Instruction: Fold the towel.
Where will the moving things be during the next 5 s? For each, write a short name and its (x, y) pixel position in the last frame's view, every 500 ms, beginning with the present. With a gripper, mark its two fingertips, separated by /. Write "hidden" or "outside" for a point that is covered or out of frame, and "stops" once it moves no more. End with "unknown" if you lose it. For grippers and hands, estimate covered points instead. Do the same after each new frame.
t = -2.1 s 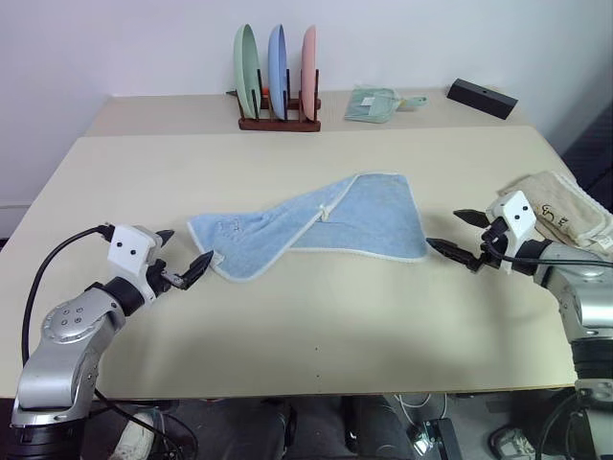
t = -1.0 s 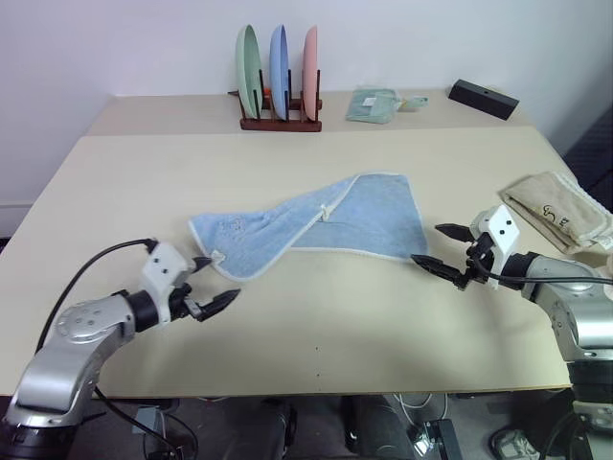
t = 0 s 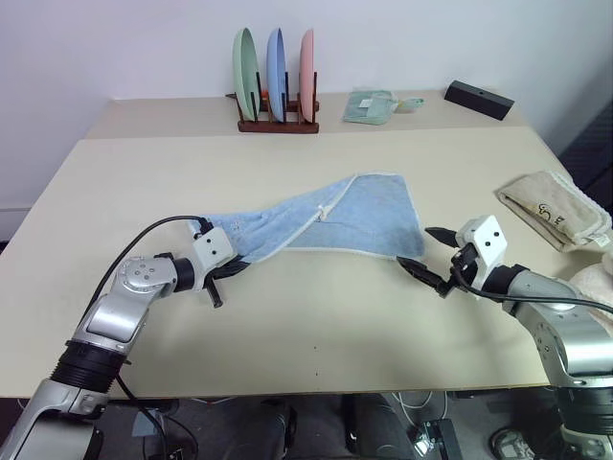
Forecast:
light blue towel: (317, 221) (312, 226) (285, 243) (257, 261) (258, 261) (264, 233) (260, 155) (271, 182) (291, 269) (287, 266) (285, 264)
left gripper: (247, 260)/(250, 264) (214, 266)/(216, 269) (188, 300)/(190, 303) (170, 337)/(171, 340) (177, 333)/(179, 336) (163, 248)/(165, 252) (144, 158)/(146, 161) (148, 202)/(150, 205) (162, 286)/(164, 289) (169, 261)/(175, 267) (153, 243)/(178, 261)
right gripper: (424, 229)/(397, 257) (416, 205)/(390, 239) (388, 176)/(376, 215) (334, 173)/(345, 209) (324, 185)/(330, 200) (356, 163)/(357, 168) (390, 103)/(391, 108) (412, 157)/(412, 162) (420, 258)/(420, 264) (391, 221)/(391, 230) (399, 209)/(395, 239)

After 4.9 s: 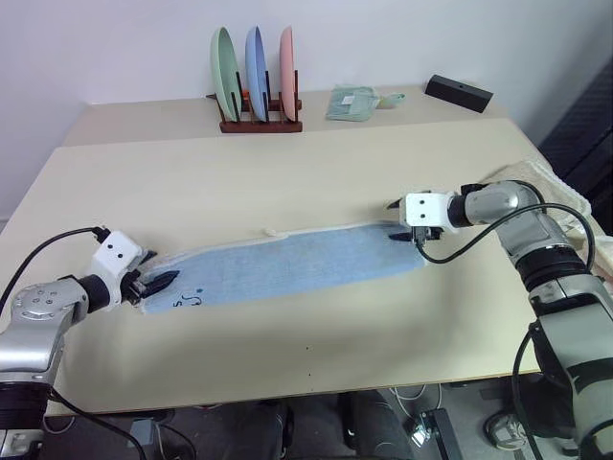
light blue towel: (285, 264) (283, 260) (285, 262) (285, 262) (281, 262) (321, 259) (318, 262) (314, 264) (330, 259) (309, 265) (306, 266)
left gripper: (157, 253)/(179, 271) (135, 202)/(173, 222) (143, 218)/(177, 239) (213, 207)/(241, 237) (305, 252)/(325, 290) (278, 246)/(301, 277) (256, 228)/(281, 255) (253, 231)/(280, 257) (255, 230)/(281, 256) (261, 229)/(287, 255) (250, 232)/(277, 256)
right gripper: (387, 207)/(388, 236) (448, 217)/(425, 251) (439, 263)/(412, 274) (405, 272)/(401, 275) (402, 243)/(401, 249) (449, 241)/(448, 246) (381, 228)/(379, 231) (336, 262)/(334, 264) (418, 218)/(414, 222) (320, 260)/(316, 263) (334, 239)/(317, 263)

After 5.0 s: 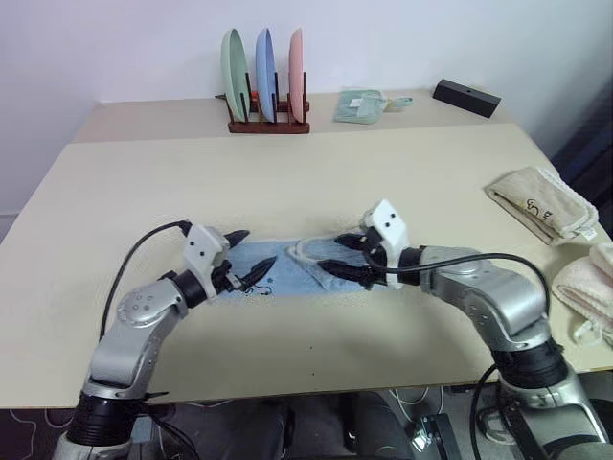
light blue towel: (306, 266) (306, 266) (306, 266) (288, 264) (258, 259) (227, 254) (249, 260) (248, 261) (247, 261) (244, 265) (243, 267)
left gripper: (250, 232)/(277, 256) (232, 260)/(260, 272) (213, 288)/(244, 289) (200, 273)/(223, 267) (178, 238)/(191, 236) (156, 203)/(159, 206) (273, 264)/(276, 267) (262, 258)/(283, 275) (208, 226)/(210, 229) (221, 246)/(223, 248) (221, 250)/(223, 252)
right gripper: (334, 239)/(317, 263) (336, 227)/(320, 255) (338, 216)/(322, 247) (339, 208)/(321, 251) (342, 224)/(328, 268) (346, 240)/(334, 286) (345, 236)/(331, 282) (344, 236)/(330, 281) (318, 222)/(313, 237) (282, 252)/(279, 259) (270, 263)/(268, 266)

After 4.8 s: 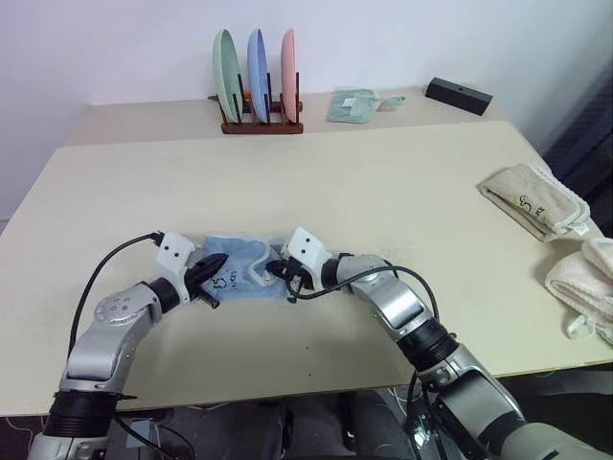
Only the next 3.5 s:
light blue towel: (243, 267) (241, 266) (239, 265) (240, 262) (360, 228) (458, 227) (474, 242) (474, 242)
left gripper: (226, 254)/(228, 256) (214, 244)/(216, 247) (209, 238)/(211, 241) (213, 238)/(215, 241) (233, 230)/(235, 233) (263, 224)/(265, 227) (276, 224)/(278, 227) (216, 205)/(217, 208)
right gripper: (267, 264)/(265, 267) (273, 260)/(273, 263) (267, 258)/(268, 262) (260, 253)/(262, 257) (385, 220)/(385, 225) (483, 234)/(482, 239) (516, 235)/(518, 244) (482, 166)/(438, 190)

